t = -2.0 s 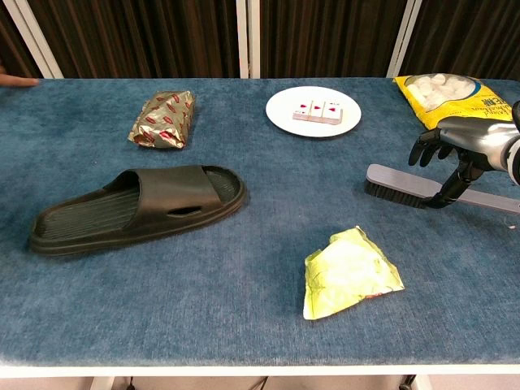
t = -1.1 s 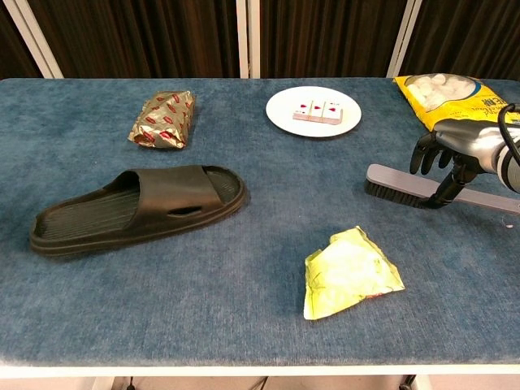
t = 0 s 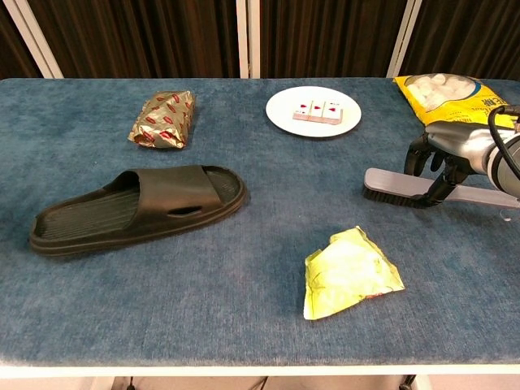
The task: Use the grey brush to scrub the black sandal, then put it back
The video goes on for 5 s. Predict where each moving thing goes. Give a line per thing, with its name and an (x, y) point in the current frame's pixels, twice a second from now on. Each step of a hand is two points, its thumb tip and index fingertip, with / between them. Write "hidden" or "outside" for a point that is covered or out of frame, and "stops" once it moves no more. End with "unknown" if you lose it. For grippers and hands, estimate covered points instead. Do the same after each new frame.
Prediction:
grey brush: (436, 191) (434, 190) (433, 189) (431, 184) (420, 169) (373, 144) (291, 143) (224, 151) (212, 165) (247, 156) (254, 141)
left robot hand: outside outside outside outside outside outside (29, 214)/(76, 196) (45, 221)/(90, 213) (53, 227)/(97, 222) stops
right robot hand: (413, 202)/(408, 175) (409, 200)/(405, 176) (407, 198)/(404, 175) (402, 194)/(399, 170) (392, 177)/(386, 151) (348, 152)/(337, 123) (265, 151)/(254, 124) (198, 160)/(188, 134) (186, 174)/(178, 150) (220, 167)/(215, 140) (226, 151)/(221, 122)

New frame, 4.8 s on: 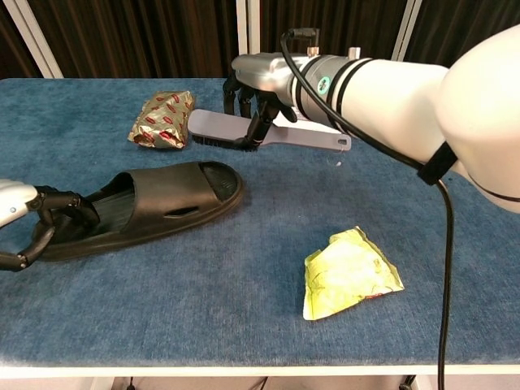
grey brush: (262, 133) (239, 156) (250, 158) (263, 144) (233, 177) (263, 165) (248, 157) (226, 169) (249, 163) (288, 139) (435, 140)
left robot hand: (52, 227)/(97, 222) (54, 227)/(98, 222) (55, 227)/(99, 222) (57, 226)/(100, 221) (57, 225)/(100, 221) (55, 226)/(99, 222) (57, 225)/(100, 221) (58, 225)/(101, 221) (57, 225)/(100, 221) (56, 225)/(99, 222) (46, 199)/(80, 149)
right robot hand: (234, 144)/(229, 115) (211, 164)/(205, 137) (222, 165)/(218, 139) (234, 149)/(231, 124) (205, 182)/(198, 156) (235, 171)/(231, 146) (221, 164)/(215, 137) (200, 179)/(193, 150) (225, 174)/(219, 145) (263, 148)/(257, 117) (404, 151)/(392, 117)

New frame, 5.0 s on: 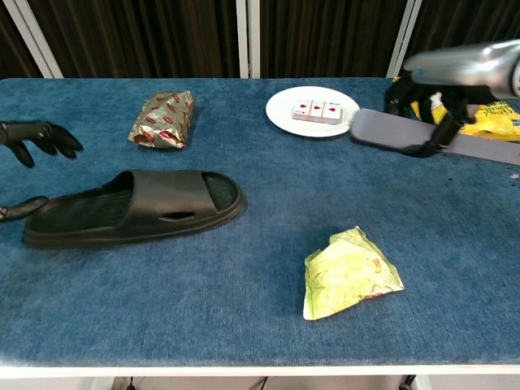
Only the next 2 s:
grey brush: (435, 140) (474, 184) (498, 209) (494, 214) (486, 225)
left robot hand: (46, 199)/(80, 149) (28, 187)/(56, 122) (17, 183)/(42, 109) (19, 190)/(45, 117) (20, 193)/(47, 121)
right robot hand: (404, 151)/(392, 117) (456, 198)/(436, 166) (486, 225)/(461, 194) (485, 221)/(454, 193) (483, 217)/(446, 195)

